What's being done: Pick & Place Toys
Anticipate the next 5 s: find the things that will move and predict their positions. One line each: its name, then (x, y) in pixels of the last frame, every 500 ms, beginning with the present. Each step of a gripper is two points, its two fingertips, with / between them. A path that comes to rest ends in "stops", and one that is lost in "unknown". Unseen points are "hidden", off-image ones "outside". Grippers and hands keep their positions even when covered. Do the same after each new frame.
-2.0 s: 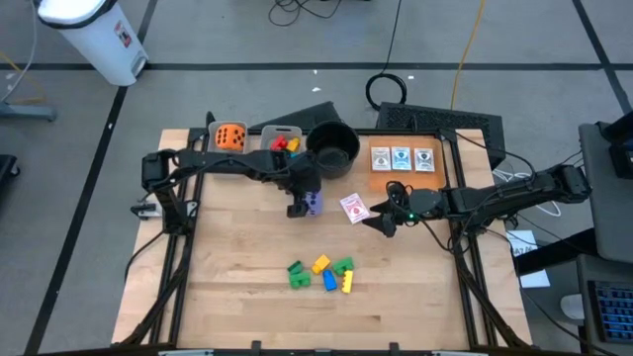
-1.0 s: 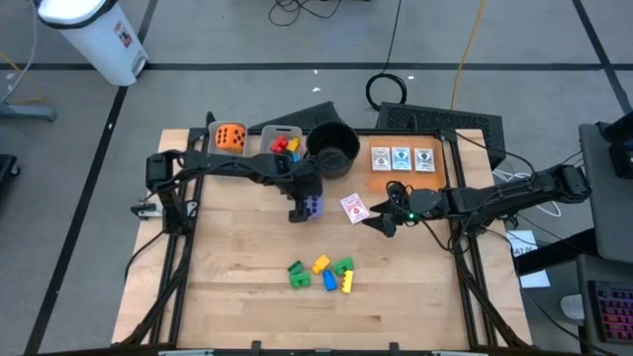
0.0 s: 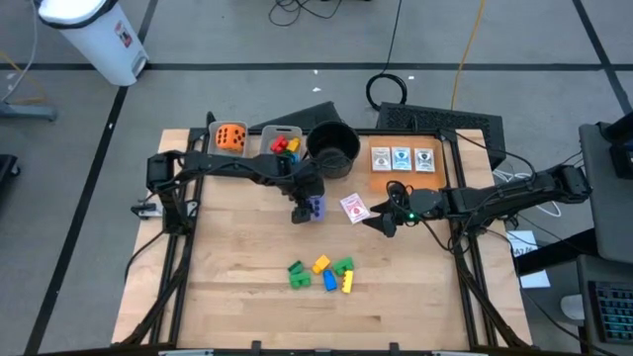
purple foam die: (313, 208) (313, 208) (310, 210) (307, 209) (306, 208) (303, 207) (302, 211) (302, 217) (310, 219) stops
robot's left gripper: (306, 205)/(307, 219) (306, 209)/(306, 216) (309, 203)/(308, 208) (302, 204)/(302, 206) (302, 204)/(302, 204) (302, 198)/(302, 198) (278, 176)/(278, 176) (244, 151)/(244, 151) (265, 160)/(269, 168) (295, 187)/(298, 210) (315, 204)/(309, 227)

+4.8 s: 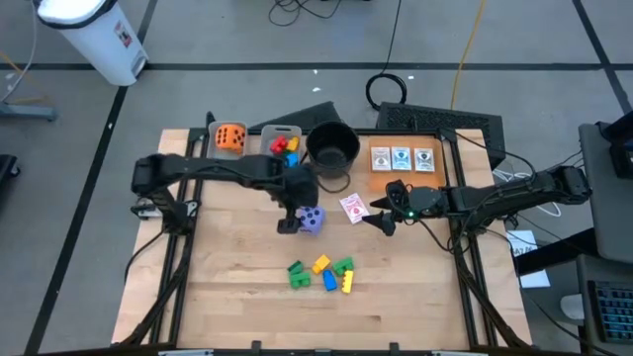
purple foam die: (310, 219) (310, 219) (311, 220) (311, 221) (311, 221) (305, 217) (292, 208) (259, 172) (226, 152) (220, 154) (221, 156)
robot's left gripper: (307, 203)/(304, 226) (318, 205)/(311, 230) (318, 201)/(310, 225) (318, 208)/(309, 231) (314, 209)/(305, 231) (310, 210)/(305, 227) (297, 199)/(294, 217) (257, 164)/(262, 181) (215, 139)/(232, 148) (213, 140)/(231, 143) (213, 145)/(231, 148)

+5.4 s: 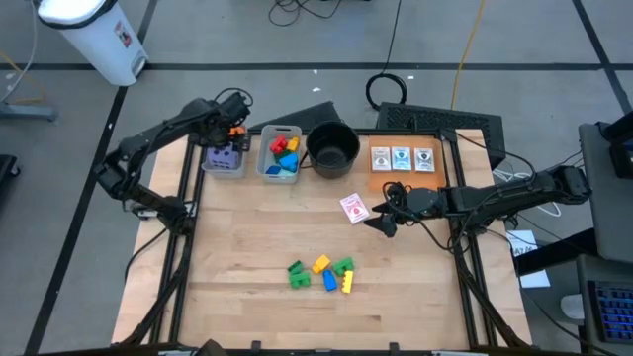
robot's left gripper: (214, 146)/(233, 149) (216, 152)/(234, 154) (216, 152)/(239, 154) (217, 152)/(238, 154) (215, 152)/(239, 154) (218, 153)/(241, 156) (259, 134)/(276, 137) (295, 122)/(300, 134) (328, 157)/(327, 169) (349, 188)/(349, 198) (345, 209)/(347, 223)

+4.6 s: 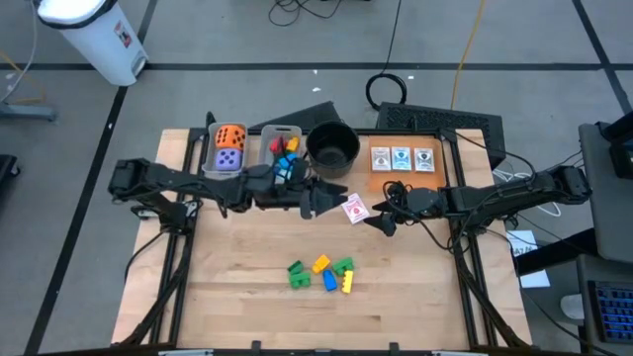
robot's left gripper: (349, 190)/(348, 199) (344, 208)/(347, 222) (329, 240)/(334, 254) (297, 242)/(307, 260) (298, 253)/(308, 271) (293, 254)/(305, 271) (294, 261)/(303, 273) (297, 265)/(303, 272) (299, 266)/(301, 269) (298, 265)/(299, 265) (296, 267)/(296, 267)
robot's right gripper: (364, 220)/(372, 208) (364, 220)/(372, 208) (360, 216)/(367, 205) (358, 208)/(360, 198) stops

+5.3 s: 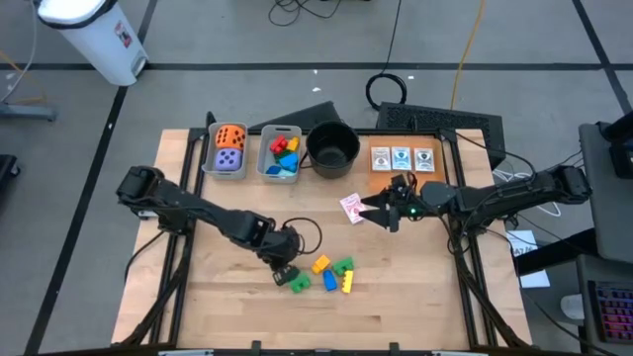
robot's left gripper: (287, 262)/(288, 264) (288, 253)/(296, 266) (290, 261)/(300, 276) (288, 264)/(298, 278) (285, 258)/(295, 272) (275, 255)/(286, 269) (273, 263)/(280, 270) (276, 259)/(282, 265) (286, 209)/(293, 214) (278, 164)/(286, 166) (269, 149)/(277, 151)

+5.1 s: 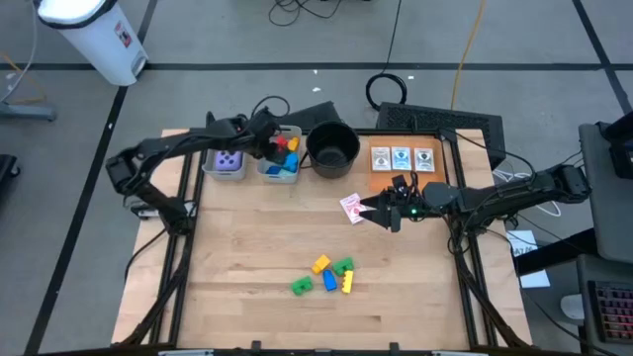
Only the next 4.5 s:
robot's left gripper: (269, 151)/(277, 153) (273, 162)/(280, 165) (275, 163)/(282, 166) (276, 165)/(287, 169) (296, 135)/(306, 140) (335, 143)/(341, 150) (328, 221)/(333, 234) (299, 267)/(305, 282) (298, 280)/(304, 294) (300, 269)/(306, 283)

